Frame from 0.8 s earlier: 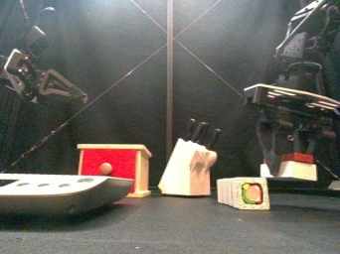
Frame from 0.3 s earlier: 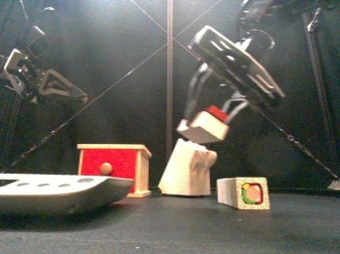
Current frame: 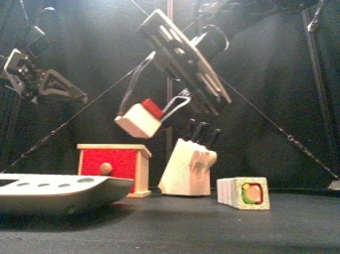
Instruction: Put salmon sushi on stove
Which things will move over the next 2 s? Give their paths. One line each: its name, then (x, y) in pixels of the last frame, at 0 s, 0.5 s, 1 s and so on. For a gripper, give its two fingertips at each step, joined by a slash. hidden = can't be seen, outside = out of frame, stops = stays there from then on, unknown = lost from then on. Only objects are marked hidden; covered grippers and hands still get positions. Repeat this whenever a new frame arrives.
red and white toy sushi: (140, 119) (92, 144) (92, 155) (87, 159) (81, 163)
right gripper: (118, 118)/(149, 127) (71, 140)/(104, 152) (71, 152)/(107, 163) (66, 153)/(105, 167) (61, 155)/(103, 171)

